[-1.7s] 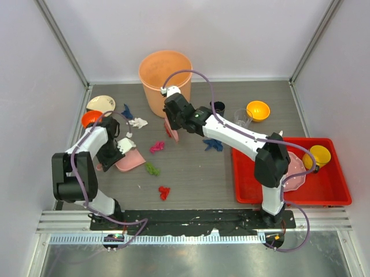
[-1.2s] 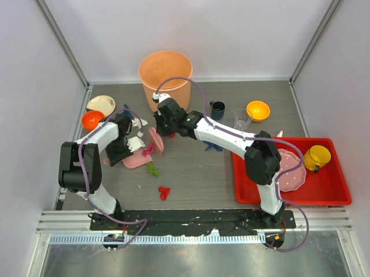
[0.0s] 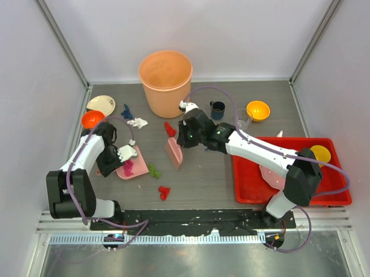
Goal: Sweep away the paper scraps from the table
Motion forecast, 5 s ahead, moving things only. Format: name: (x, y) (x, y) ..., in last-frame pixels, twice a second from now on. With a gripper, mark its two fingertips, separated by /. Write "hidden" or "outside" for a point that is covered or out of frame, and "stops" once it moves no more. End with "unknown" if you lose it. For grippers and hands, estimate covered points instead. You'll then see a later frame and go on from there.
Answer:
pink dustpan: (129, 164) (133, 171) (140, 170) (146, 149) (140, 118) (131, 78) (138, 50) (149, 41) (159, 45) (158, 43) (91, 50)
pink hand brush: (176, 152) (166, 155) (156, 151) (167, 126) (195, 107) (205, 109) (208, 115) (210, 117) (209, 118) (208, 118) (163, 128)
magenta paper scrap: (128, 167) (132, 172) (137, 173) (142, 156) (137, 126) (132, 88) (141, 64) hidden hidden hidden hidden
green paper scrap: (154, 171) (150, 170) (144, 167) (143, 148) (136, 118) (129, 81) hidden (142, 47) (168, 71) hidden hidden
robot's left gripper: (105, 172)/(106, 175) (104, 179)/(105, 183) (117, 176)/(118, 180) (127, 165)/(129, 168) (122, 140)/(125, 143) (114, 103)/(118, 105) (117, 73)/(122, 75) (128, 56)/(131, 60) (134, 47)/(134, 51) (133, 45)/(133, 50) (80, 71)/(86, 74)
robot's right gripper: (179, 142)/(180, 142) (178, 149)/(179, 149) (156, 143)/(157, 143) (171, 124)/(172, 123) (207, 101)/(209, 100) (211, 110)/(213, 110) (211, 115)/(213, 115) (213, 116)/(215, 115) (214, 116)/(215, 116) (214, 117)/(215, 116) (165, 129)/(165, 127)

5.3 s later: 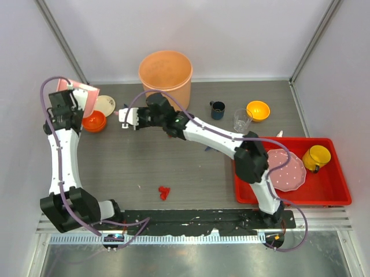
pink dustpan: (76, 100) (81, 109) (86, 118) (93, 134) (101, 152) (108, 164) (115, 163) (127, 157) (132, 137) (128, 108) (133, 75)
pink hand brush: (127, 114) (134, 126) (142, 137) (137, 141) (148, 140) (160, 139) (150, 146) (140, 141) (156, 119) (180, 94) (188, 100)
dark blue paper scrap: (127, 113) (131, 121) (136, 130) (134, 148) (133, 156) (134, 156) (128, 159) (122, 161) (128, 143) (125, 117) hidden
white paper scrap: hidden hidden hidden (151, 156) (152, 156) (151, 157) (142, 161) (132, 161) (136, 140) (133, 112) (139, 81)
robot's left gripper: (67, 125)/(72, 127) (70, 138)/(75, 139) (75, 142)/(81, 143) (80, 154)/(85, 156) (74, 168)/(76, 172) (80, 171)/(81, 175) (91, 166)/(91, 170) (103, 167)/(104, 170) (119, 156)/(120, 160) (113, 131)/(116, 134) (107, 88)/(112, 90)
robot's right gripper: (132, 116)/(132, 114) (130, 120)/(129, 119) (144, 141)/(143, 140) (139, 156)/(139, 155) (150, 127)/(151, 126) (157, 130)/(158, 129) (149, 140)/(150, 139) (139, 136)/(140, 136) (155, 105)/(156, 104) (184, 94)/(186, 94) (190, 101)/(192, 100)

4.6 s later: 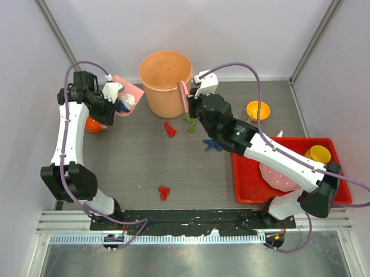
pink dustpan: (124, 97) (137, 67) (152, 49) (160, 50) (161, 46) (142, 36) (128, 79) (127, 116) (127, 150) (131, 173) (138, 180)
pink hand brush: (186, 96) (189, 101) (192, 105) (193, 107) (193, 107) (176, 123) (162, 176) (163, 179) (165, 166) (182, 148) (174, 151)
white paper scrap: (128, 101) (143, 73) (161, 62) hidden hidden hidden hidden hidden hidden hidden hidden
heart-shaped red paper scrap: (164, 193) (164, 193) (164, 193) (164, 193) (164, 193) (164, 193) hidden hidden hidden (169, 164) (162, 167)
robot's left gripper: (109, 121)/(113, 123) (116, 79)/(120, 81) (134, 66)/(138, 70) (134, 52)/(134, 57) (136, 43)/(135, 47) (120, 47)/(123, 51) (104, 97)/(108, 100) (104, 136)/(108, 139) (104, 159)/(107, 163) (105, 179)/(106, 183) (112, 183)/(113, 187)
robot's right gripper: (188, 97)/(190, 96) (191, 103)/(192, 102) (195, 105)/(197, 105) (196, 106)/(197, 106) (196, 107)/(197, 106) (186, 113)/(187, 113) (163, 175)/(163, 174) (163, 178)/(163, 177) (166, 159)/(167, 157) (186, 134)/(187, 134) (179, 145)/(181, 144)

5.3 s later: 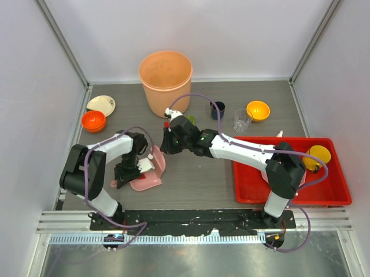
pink dustpan: (142, 178) (153, 154) (150, 102) (143, 52) (154, 37) (159, 44) (125, 74) (114, 112) (121, 140) (128, 161) (134, 171)
pink hand brush: (160, 157) (179, 125) (200, 112) (206, 113) (205, 116) (202, 119) (179, 127) (169, 135) (167, 146) (170, 148) (185, 140)
heart-shaped red paper scrap: (141, 175) (147, 160) (145, 114) hidden hidden hidden hidden hidden hidden hidden hidden
elongated red paper scrap: (170, 129) (170, 129) (170, 129) (170, 129) (170, 129) (170, 129) (170, 129) (169, 134) hidden (161, 160) (161, 160)
green paper scrap: (191, 123) (191, 123) (191, 123) (191, 123) (191, 123) (191, 123) (191, 123) (190, 125) (188, 137) hidden (186, 149)
robot's left gripper: (118, 184)/(120, 187) (134, 169)/(136, 173) (130, 125)/(134, 129) (119, 67)/(123, 71) (126, 39)/(127, 44) (132, 41)/(131, 45) (88, 62)/(93, 66) (96, 144)/(100, 147) (102, 159)/(106, 162) (104, 174)/(107, 177) (109, 180)/(110, 183)
robot's right gripper: (162, 150)/(163, 150) (183, 121)/(184, 121) (210, 108)/(212, 108) (210, 113)/(212, 112) (209, 115)/(210, 114) (206, 118)/(208, 117) (180, 131)/(181, 129) (170, 133)/(170, 131) (169, 159)/(168, 158) (168, 139)/(169, 137) (187, 126)/(189, 125)

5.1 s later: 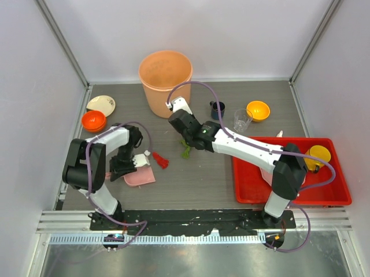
pink dustpan: (135, 174) (142, 167) (151, 158) (155, 128) (145, 66) (150, 39) (154, 37) (143, 41) (147, 95) (146, 145) (140, 168)
pink hand brush: (190, 137) (168, 145) (170, 136) (198, 107) (207, 111) (208, 114) (209, 116) (209, 136) (194, 148) (185, 142) (189, 136)
elongated red paper scrap: (161, 160) (158, 163) (150, 162) (148, 139) (142, 83) hidden hidden hidden hidden hidden hidden
green paper scrap: (186, 149) (162, 159) (154, 156) (151, 133) (145, 79) hidden hidden hidden hidden hidden hidden
large blue paper scrap: hidden hidden (213, 143) (213, 143) (213, 143) (213, 143) (213, 143) (213, 143) (193, 151) (176, 157) (172, 158)
robot's left gripper: (111, 177)/(112, 181) (118, 172)/(119, 175) (130, 171)/(132, 174) (136, 146)/(138, 149) (123, 85)/(128, 88) (124, 48)/(126, 52) (129, 40)/(129, 44) (114, 49)/(117, 53) (127, 123)/(130, 127) (121, 155)/(124, 159) (115, 176)/(116, 180)
robot's right gripper: (190, 127)/(191, 126) (161, 141)/(163, 141) (169, 131)/(171, 131) (205, 103)/(206, 102) (210, 109)/(212, 109) (209, 113)/(210, 112) (210, 115)/(211, 114) (213, 126)/(214, 125) (202, 144)/(203, 143) (177, 140)/(178, 139) (190, 128)/(191, 127)

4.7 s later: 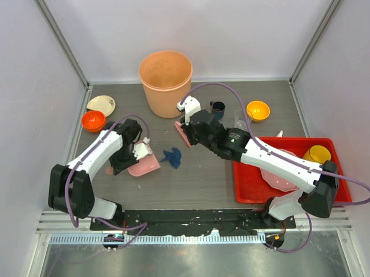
pink dustpan: (140, 160) (141, 174) (147, 161) (154, 142) (154, 104) (150, 64) (154, 48) (149, 49) (139, 67) (136, 142) (134, 156)
pink hand brush: (184, 133) (194, 138) (189, 136) (197, 123) (204, 115) (209, 118) (212, 120) (211, 121) (211, 123) (207, 124) (206, 125)
large blue paper scrap: (172, 158) (172, 158) (169, 151) (163, 140) (155, 110) hidden (170, 68) hidden hidden hidden hidden
robot's left gripper: (114, 169)/(116, 173) (116, 177)/(118, 181) (122, 175)/(123, 178) (134, 168)/(136, 171) (131, 121)/(134, 124) (121, 75)/(124, 79) (130, 54)/(131, 58) (123, 40)/(124, 44) (109, 85)/(113, 90) (112, 166)/(116, 170) (115, 176)/(118, 178)
robot's right gripper: (186, 130)/(187, 129) (189, 133)/(191, 132) (169, 143)/(170, 142) (192, 119)/(193, 119) (209, 113)/(211, 112) (212, 117)/(214, 116) (214, 118)/(216, 118) (215, 119)/(217, 118) (212, 122)/(214, 121) (210, 122)/(211, 122) (208, 126)/(210, 126)

